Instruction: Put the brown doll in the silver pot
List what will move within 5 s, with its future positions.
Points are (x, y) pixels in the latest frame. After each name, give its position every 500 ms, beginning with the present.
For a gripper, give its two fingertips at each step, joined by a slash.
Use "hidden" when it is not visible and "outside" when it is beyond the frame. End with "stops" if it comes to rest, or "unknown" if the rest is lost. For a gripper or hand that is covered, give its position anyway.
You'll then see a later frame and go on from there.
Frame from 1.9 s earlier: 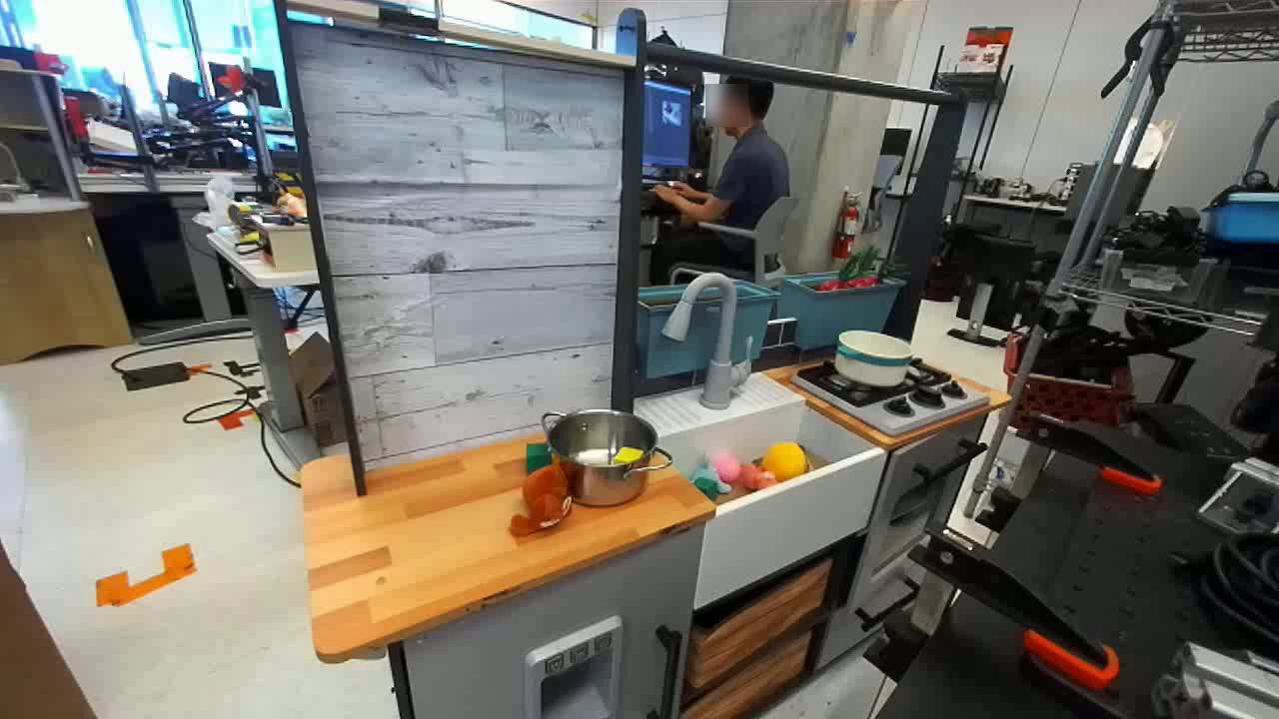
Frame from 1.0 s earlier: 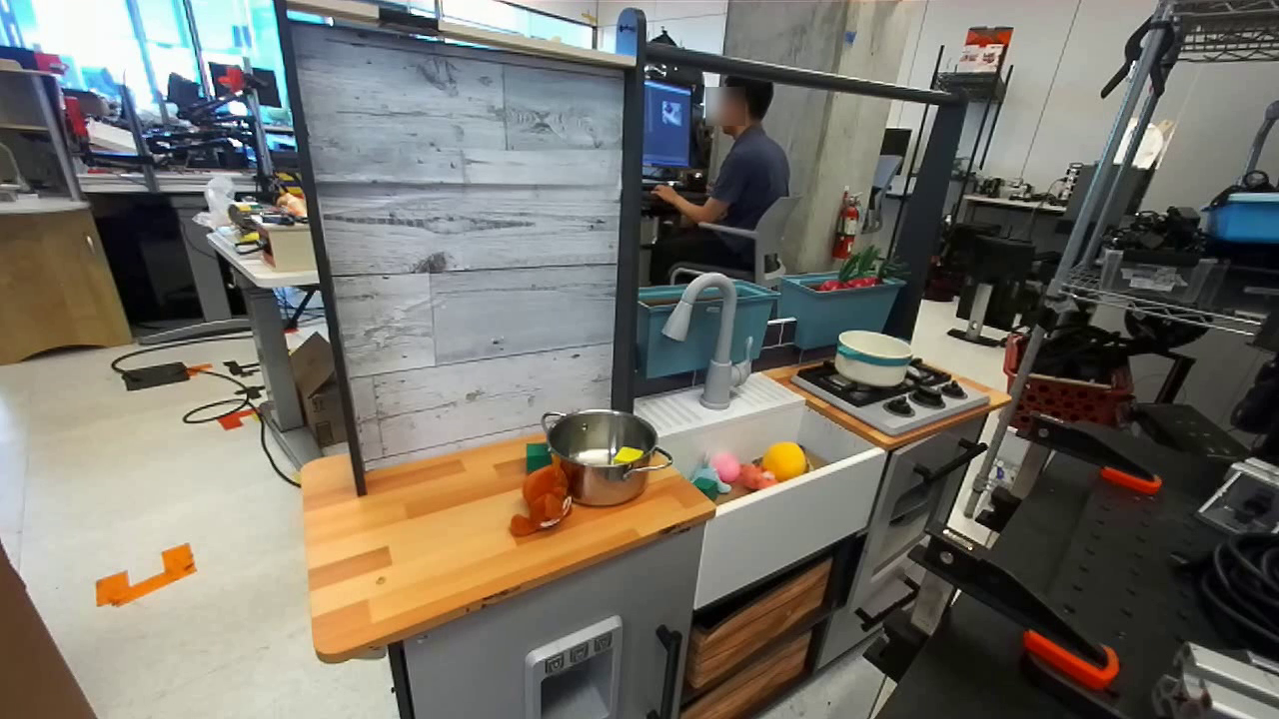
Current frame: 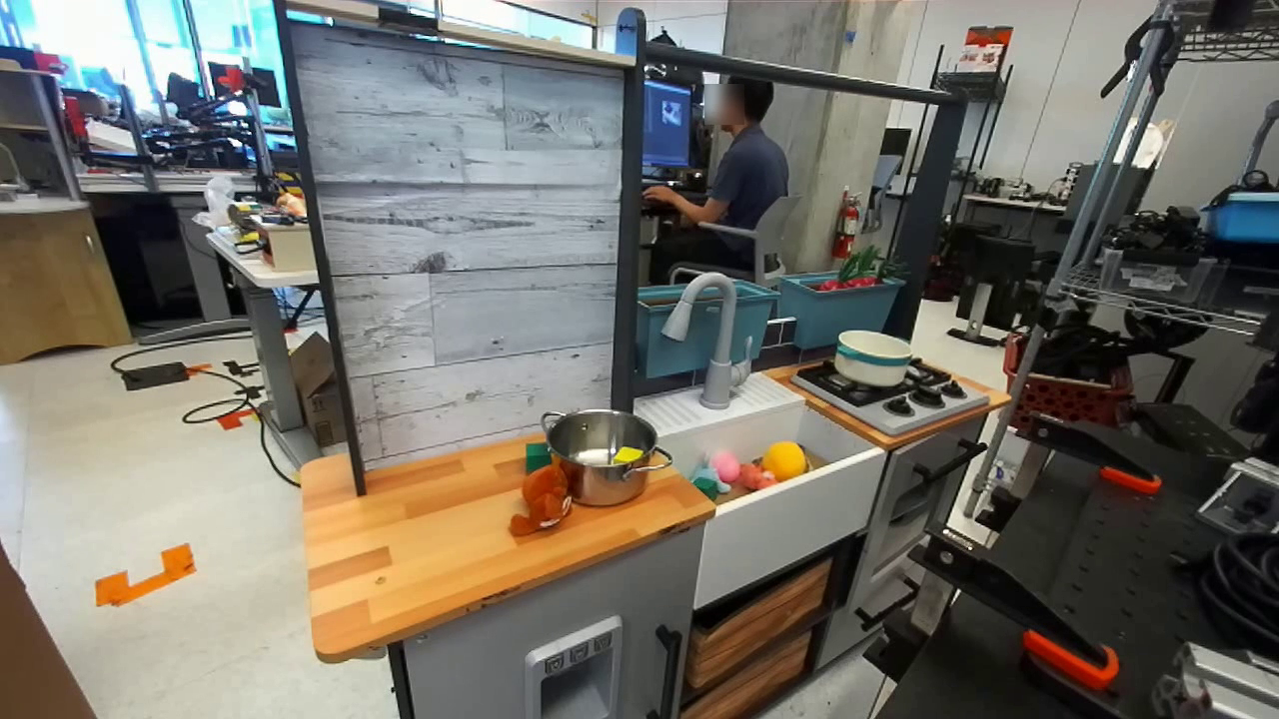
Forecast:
gripper: (1227, 31)/outside (1019, 241)/(1012, 227) (914, 365)/(881, 360) (800, 441)/(761, 446) (764, 436)/(735, 448) (687, 446)/(644, 468) (671, 432)/(623, 449) (651, 434)/(597, 451) (618, 430)/(559, 447) (619, 461)/(561, 481) (616, 462)/(558, 481)

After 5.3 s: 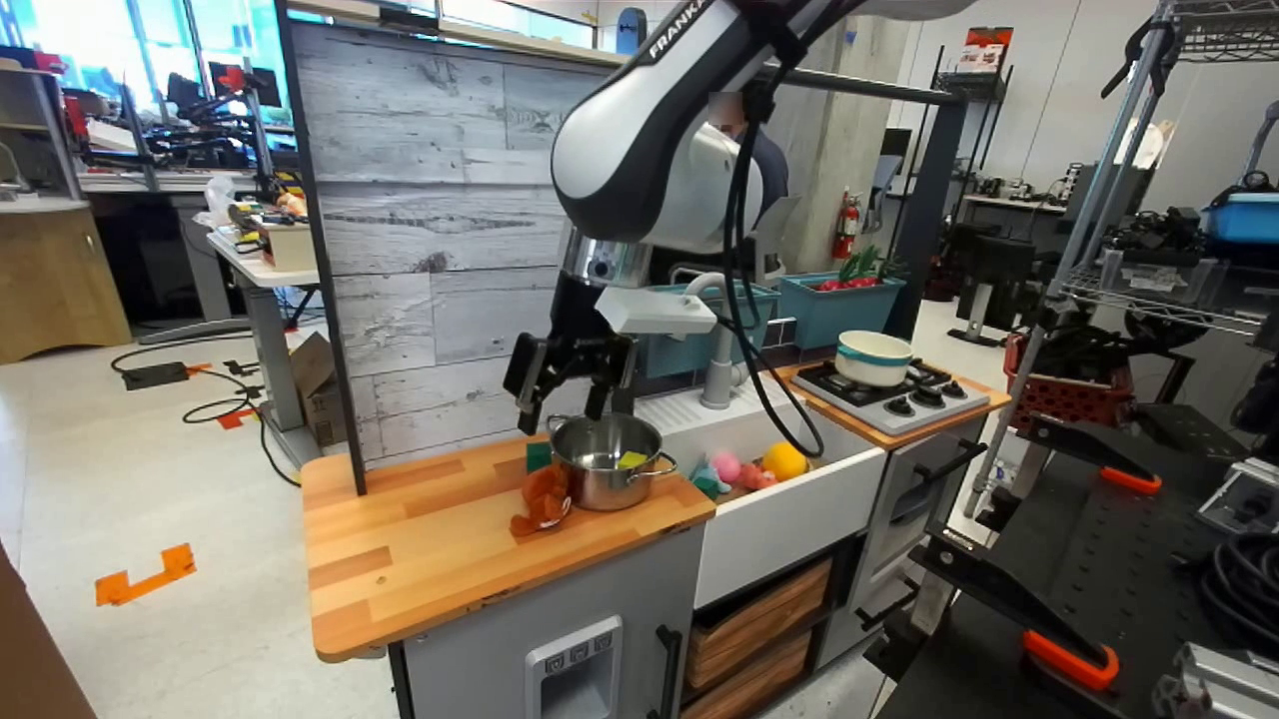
brown plush doll: (542, 499) (542, 499) (542, 499) (542, 500) (542, 503) (542, 505) (541, 506) (545, 502) (530, 482) (522, 472) (522, 471)
silver pot: (610, 459) (610, 459) (610, 459) (608, 459) (592, 449) (590, 444) (599, 439) (608, 443) (618, 442) (643, 443) (652, 443)
yellow block: (632, 461) (632, 461) (632, 461) (630, 461) (610, 451) (606, 450) hidden hidden hidden hidden hidden
gripper: (592, 418)/(532, 431) (568, 429)/(505, 440) (611, 484)/(553, 502) (644, 495)/(592, 514) (620, 485)/(565, 503) (624, 492)/(567, 513) (605, 508)/(547, 531) (580, 508)/(531, 528) (574, 511)/(559, 518) (565, 475)/(565, 475) (585, 450)/(571, 456)

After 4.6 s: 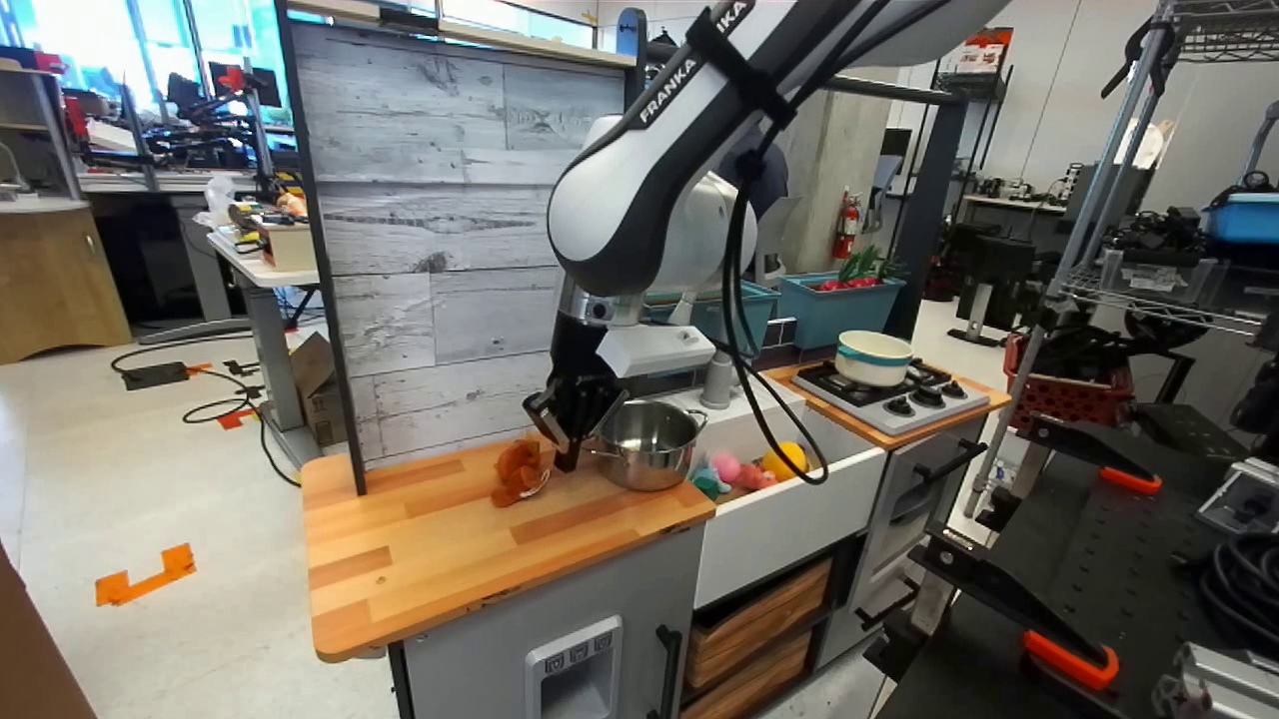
brown plush doll: (522, 471) (522, 471) (522, 471) (522, 471) (522, 471) (527, 468) (530, 448) (538, 422) (562, 397) (579, 394) (583, 402)
silver pot: (649, 443) (652, 443) (656, 443) (658, 443) (658, 443) (643, 440) (637, 433) (635, 424) (642, 416) stops
gripper: (566, 466)/(566, 467) (590, 452)/(570, 459) (595, 451)/(543, 473) (586, 461)/(530, 487) (558, 447)/(500, 469) (554, 465)/(528, 474) (531, 451)/(529, 451) (551, 419)/(549, 420) (578, 388)/(576, 389) (592, 395)/(590, 395) (596, 398)/(593, 399)

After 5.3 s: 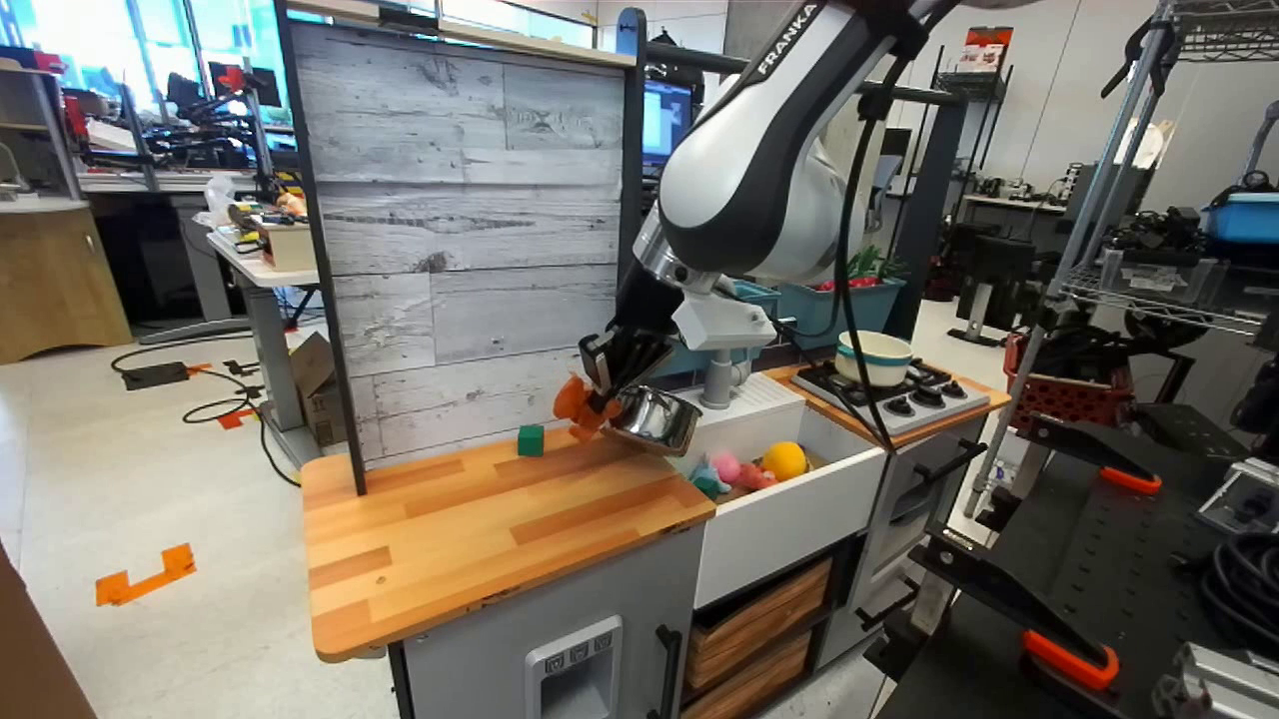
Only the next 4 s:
brown plush doll: (586, 407) (612, 473) (652, 502) (669, 509) (690, 446) (757, 411) (765, 411) (752, 438) (753, 471)
silver pot: (653, 415) (672, 438) (714, 467) (723, 476) (734, 471) stops
yellow block: hidden (677, 433) hidden (731, 477) (745, 477) (755, 481) stops
gripper: (598, 406)/(596, 407) (621, 463)/(619, 464) (674, 502)/(672, 503) (689, 505)/(687, 506) (700, 443)/(698, 444) (771, 405)/(770, 405) (777, 408)/(776, 408) (763, 432)/(762, 433) (769, 432)/(755, 437)

